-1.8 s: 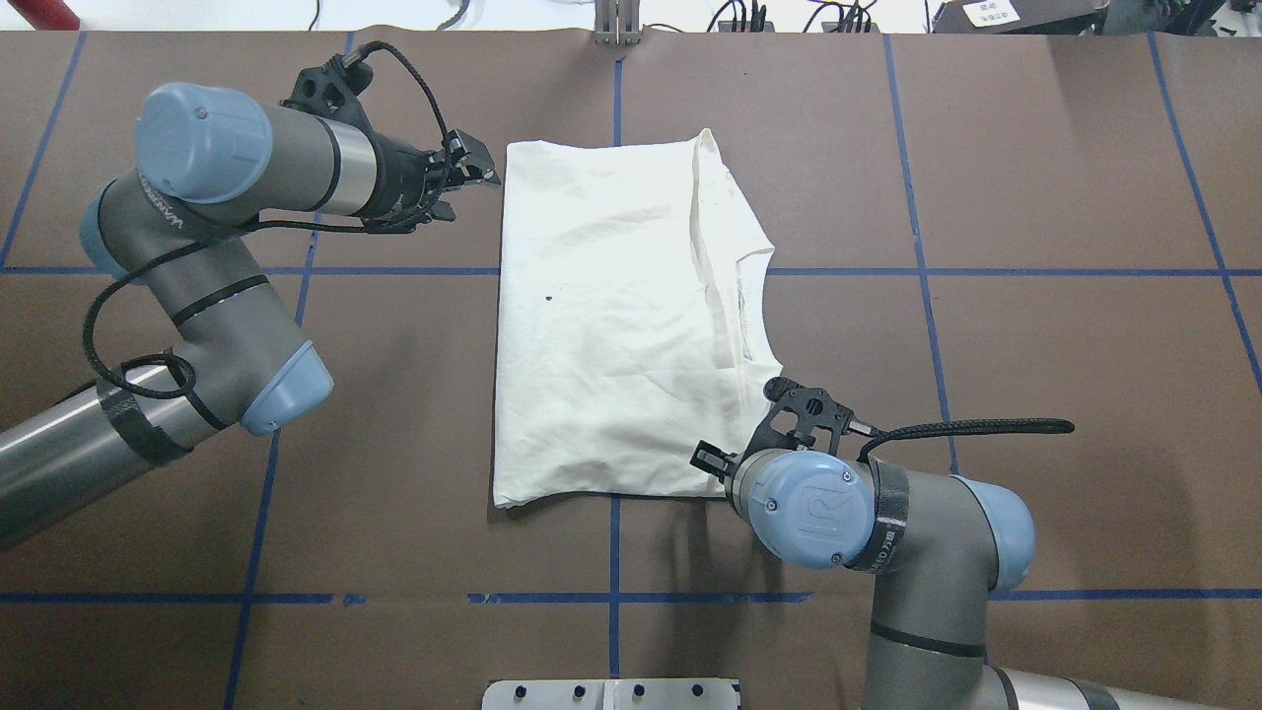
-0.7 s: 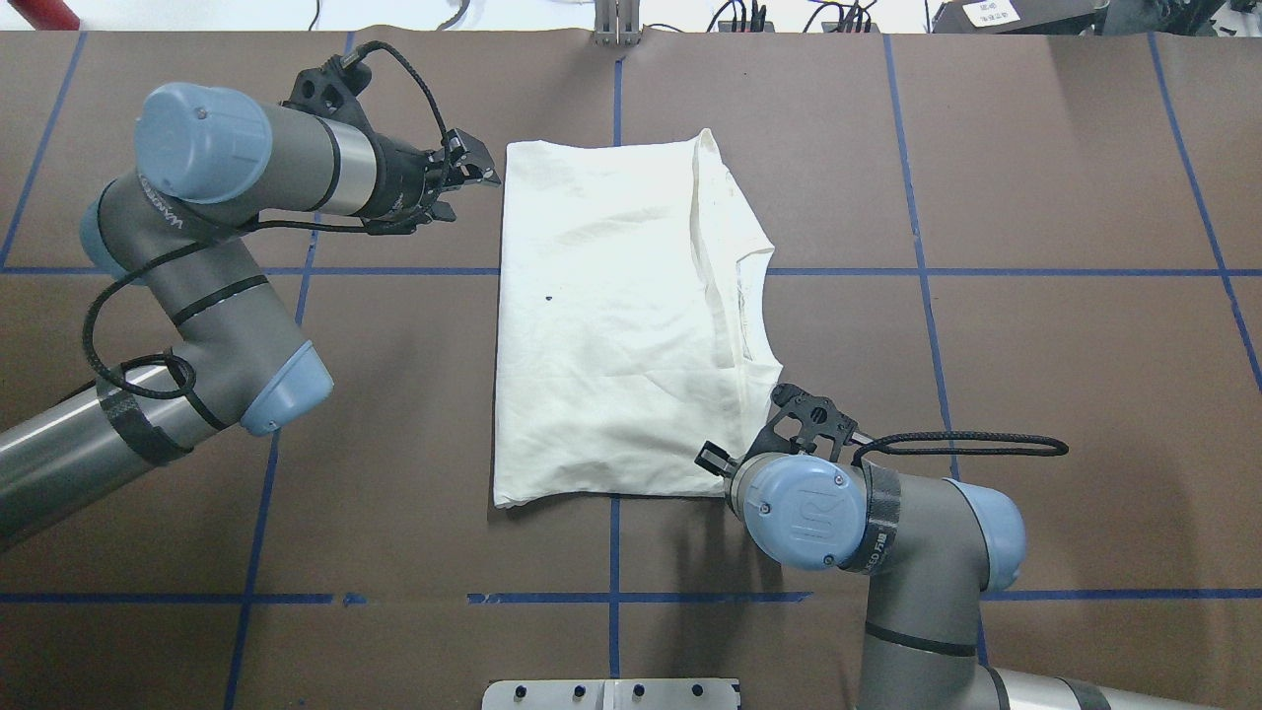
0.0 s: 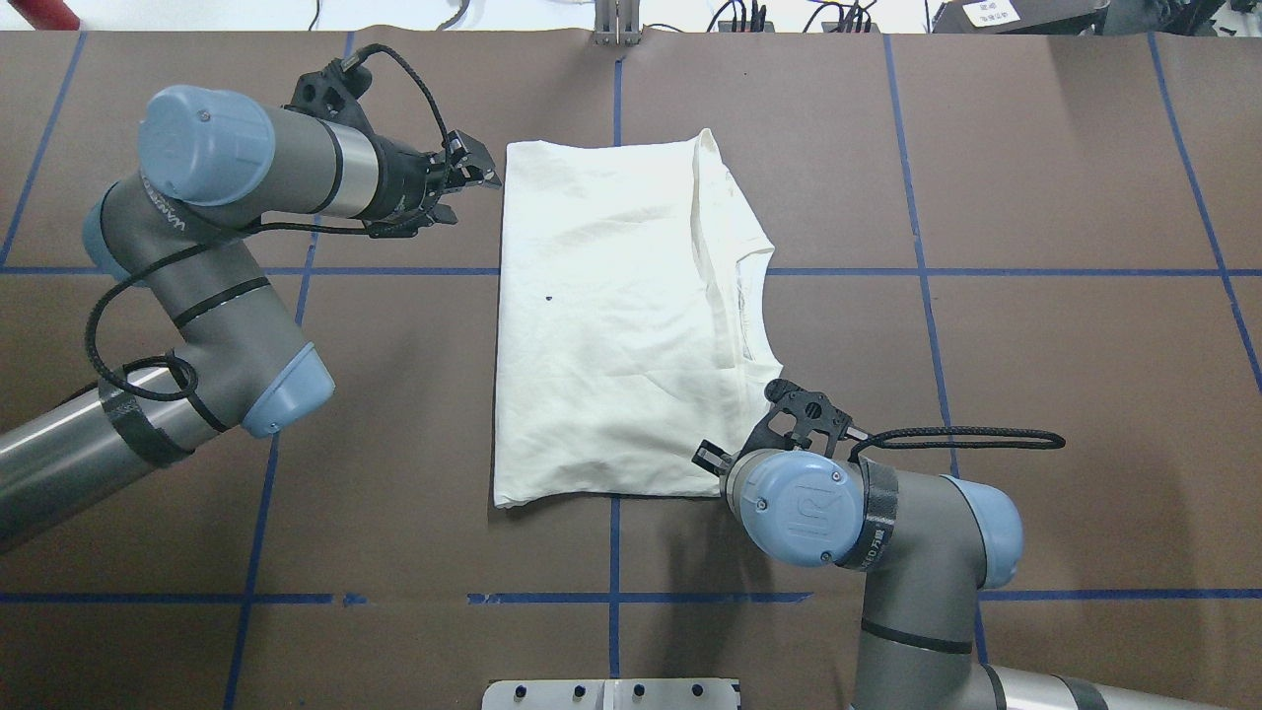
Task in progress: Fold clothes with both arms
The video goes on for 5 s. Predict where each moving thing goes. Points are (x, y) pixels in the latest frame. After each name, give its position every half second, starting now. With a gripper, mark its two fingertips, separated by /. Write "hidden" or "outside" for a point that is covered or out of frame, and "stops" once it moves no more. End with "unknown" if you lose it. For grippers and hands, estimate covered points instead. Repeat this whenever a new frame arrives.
white T-shirt: (627, 319) (627, 319) (631, 331) (635, 335) (635, 335) (633, 372) (625, 440) (626, 406) (631, 376) (631, 366) (631, 357)
robot's left gripper: (455, 214)/(496, 181) (467, 232)/(507, 197) (477, 389)/(517, 354) (488, 500)/(529, 466) (504, 515)/(525, 500) (503, 519)/(506, 517) (493, 577)/(496, 574) (519, 470)/(522, 468) (491, 377)/(494, 375) (497, 329)/(499, 327) (497, 317)/(500, 315)
robot's right gripper: (737, 474)/(740, 476) (731, 465)/(733, 467) (740, 480)/(742, 481) (743, 485)/(745, 487) (742, 486)/(745, 488) (734, 512)/(737, 513) (755, 594)/(757, 595) (743, 477)/(745, 478) (738, 346)/(740, 347) (724, 303)/(725, 304) (719, 286)/(721, 287)

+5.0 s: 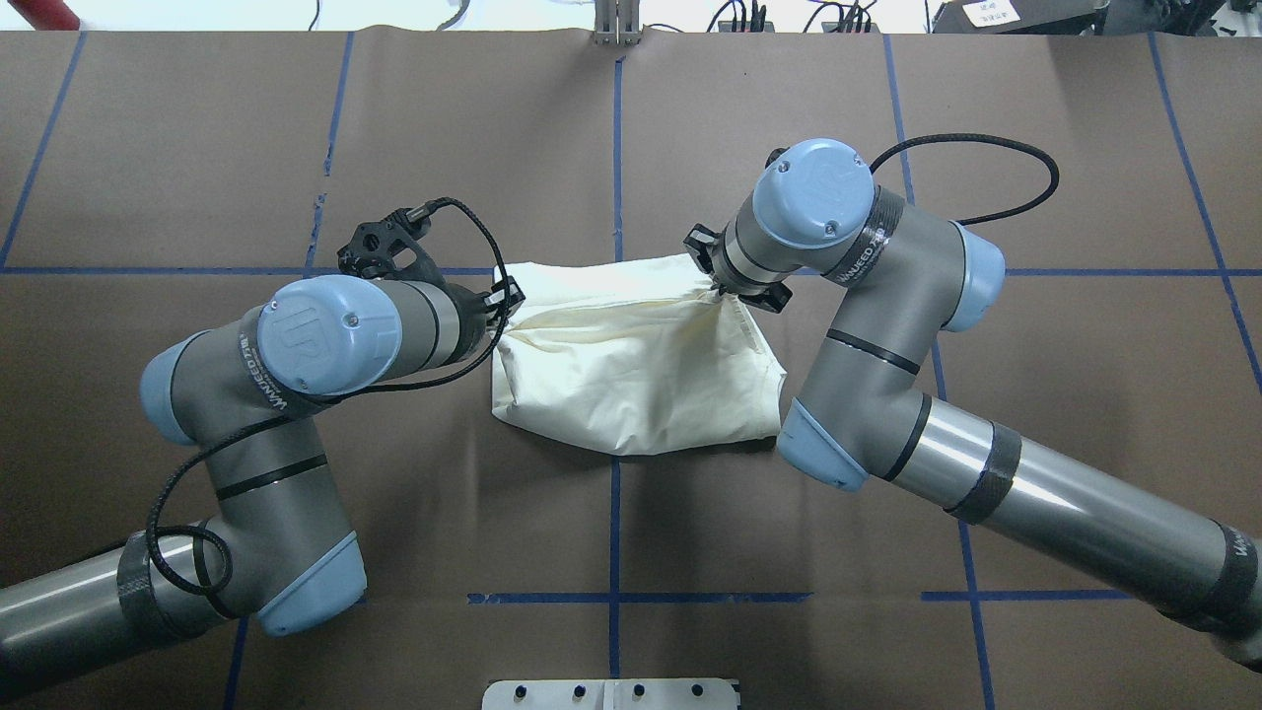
robot's left gripper: (498, 318)/(500, 316) (502, 300)/(504, 298) (467, 329)/(485, 318) (482, 337)/(482, 337) (506, 359)/(507, 359) (532, 413)/(533, 413) (530, 454)/(530, 454) (524, 399)/(524, 399) (569, 391)/(570, 391) (549, 425)/(549, 425) (525, 410)/(525, 410)
robot's right gripper: (719, 287)/(721, 288) (724, 285)/(726, 286) (725, 286)/(727, 287) (727, 286)/(728, 288) (725, 286)/(727, 287) (724, 285)/(726, 287) (724, 286)/(726, 288) (724, 286)/(726, 288) (719, 278)/(732, 287) (713, 240)/(771, 279) (718, 238)/(779, 279)

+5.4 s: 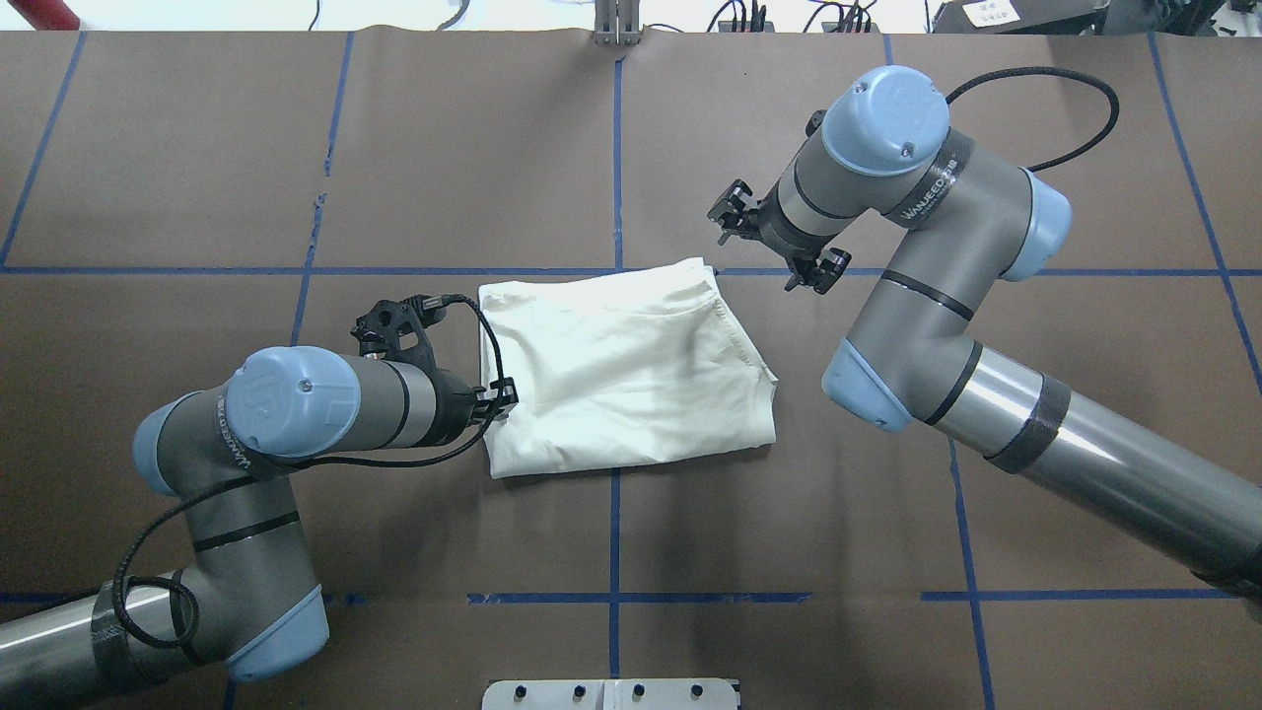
robot's left gripper: (503, 410)/(503, 410) (483, 414)/(483, 414) (426, 373)/(426, 373) (255, 301)/(256, 301) outside outside outside outside outside outside outside
robot's right gripper: (726, 242)/(787, 283) (727, 245)/(787, 286) (739, 248)/(801, 289) (879, 263)/(950, 294) (1127, 270)/(1207, 282) outside outside outside stops

